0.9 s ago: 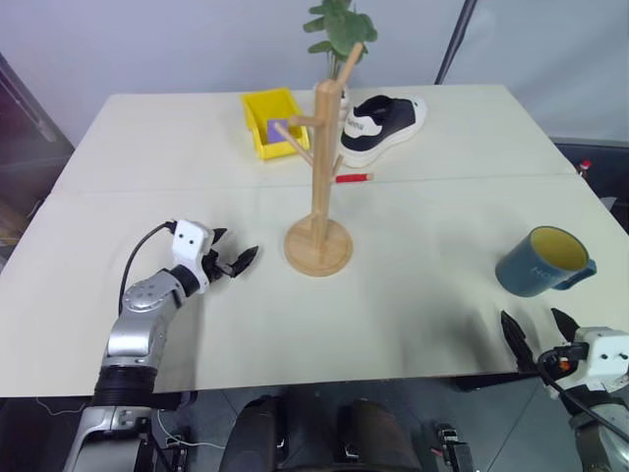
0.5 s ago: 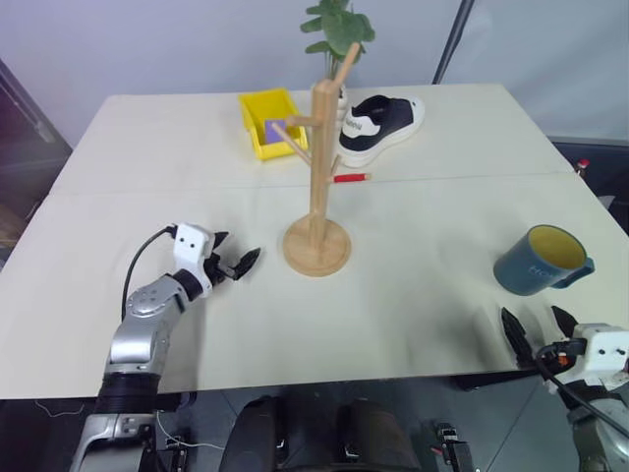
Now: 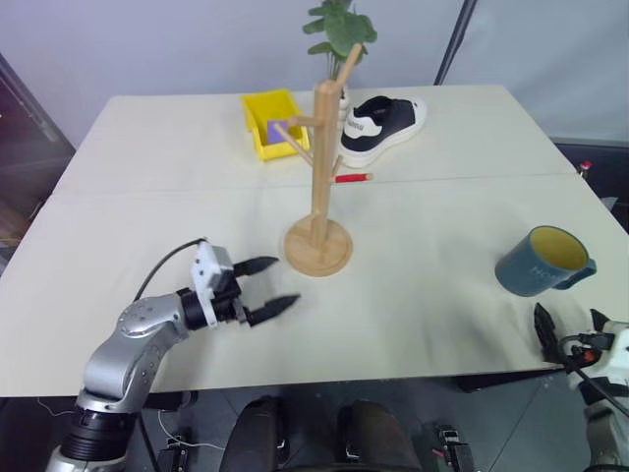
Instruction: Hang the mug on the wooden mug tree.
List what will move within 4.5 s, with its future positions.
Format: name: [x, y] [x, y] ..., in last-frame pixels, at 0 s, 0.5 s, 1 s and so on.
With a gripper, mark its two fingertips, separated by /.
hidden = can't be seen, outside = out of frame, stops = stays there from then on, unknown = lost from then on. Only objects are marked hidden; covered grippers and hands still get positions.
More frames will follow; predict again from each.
blue mug with yellow interior: [543, 262] [542, 260] [542, 260] [521, 257] [461, 248] [402, 239] [369, 226] [353, 210] [348, 210] [350, 216]
left gripper: [279, 259]/[301, 295] [316, 273]/[332, 320] [329, 275]/[343, 327] [316, 268]/[332, 316] [292, 256]/[310, 299] [267, 245]/[287, 281] [255, 231]/[277, 266] [258, 220]/[280, 257] [249, 217]/[274, 250] [223, 216]/[255, 237]
right gripper: [538, 302]/[591, 309] [557, 291]/[612, 299] [561, 278]/[597, 284] [537, 262]/[549, 262] [484, 237]/[493, 234] [431, 212]/[436, 206] [398, 191]/[402, 184] [376, 175]/[379, 168] [389, 179]/[403, 158] [427, 192]/[458, 165]

